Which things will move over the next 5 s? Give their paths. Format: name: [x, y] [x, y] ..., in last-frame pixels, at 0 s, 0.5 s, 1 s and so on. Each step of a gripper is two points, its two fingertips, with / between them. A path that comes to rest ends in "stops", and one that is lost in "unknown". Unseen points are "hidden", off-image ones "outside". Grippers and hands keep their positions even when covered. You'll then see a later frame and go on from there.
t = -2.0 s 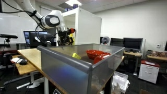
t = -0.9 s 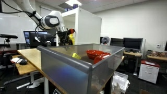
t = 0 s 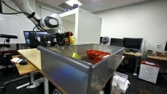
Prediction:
gripper: [63, 54]/[63, 54] [62, 52]/[61, 52] [66, 49]/[61, 51] [68, 48]/[60, 50] [68, 49]/[60, 51] [68, 50]/[60, 52] [68, 51]/[60, 53] [67, 52]/[61, 54] [65, 53]/[62, 53] [63, 51]/[60, 51] [60, 47]/[57, 47]

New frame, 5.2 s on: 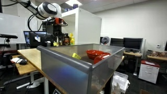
small yellow box: [58, 44] [58, 41] [58, 41] [59, 40] [60, 39] [63, 38] [66, 37] [69, 38] [72, 35] [74, 25] [73, 16]
gripper: [60, 45]/[57, 45] [60, 43]/[57, 43] [60, 42]/[58, 42] [61, 42]/[59, 42] [62, 41]/[59, 41] [65, 39]/[63, 39] [68, 38]/[66, 38] [71, 40]/[69, 40] [74, 38]/[72, 38] [76, 27]/[74, 28] [76, 17]/[74, 18]

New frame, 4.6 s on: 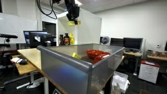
small yellow box: [74, 23] [73, 15] [72, 8] [70, 4] [68, 4] [70, 6] [73, 7] [74, 8] stops
gripper: [76, 25]/[74, 26] [75, 15]/[74, 17] [74, 8]/[73, 10] [72, 4]/[70, 6] [71, 5]/[69, 6] [73, 7]/[71, 8] [75, 9]/[74, 9] [78, 11]/[76, 11] [78, 11]/[77, 12] [79, 8]/[75, 10] [77, 4]/[71, 7]

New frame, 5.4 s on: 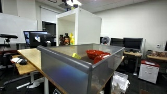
gripper: [73, 3]/[68, 6] [69, 7]/[63, 10] [67, 20]/[61, 22] [65, 28]/[60, 30] [67, 32]/[62, 33] [66, 34]/[62, 35] [67, 34]/[62, 35] [68, 34]/[64, 35] [71, 37]/[66, 38] [74, 38]/[69, 39] [76, 38]/[71, 39]

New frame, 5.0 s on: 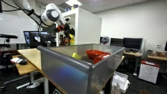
gripper: [76, 38]/[71, 39] [76, 39]/[71, 40] [76, 39]/[71, 40] [74, 38]/[70, 38] [73, 37]/[69, 37] [72, 35]/[68, 36] [74, 36]/[70, 37] [74, 37]/[70, 38] [74, 37]/[70, 38] [75, 38]/[73, 39] [75, 39]/[74, 39]

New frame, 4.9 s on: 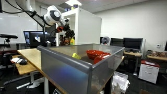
yellow juice carton with green label: [73, 42] [72, 41] [70, 40] [67, 36] [64, 29] [63, 22] [63, 16] [64, 9] [65, 5] [68, 4] [70, 4]
gripper: [75, 39]/[73, 39] [75, 37]/[73, 37] [71, 35]/[70, 35] [68, 32]/[67, 32] [66, 24]/[65, 24] [64, 16]/[63, 16] [64, 10]/[62, 11] [64, 1]/[63, 2] outside outside outside/[72, 1]

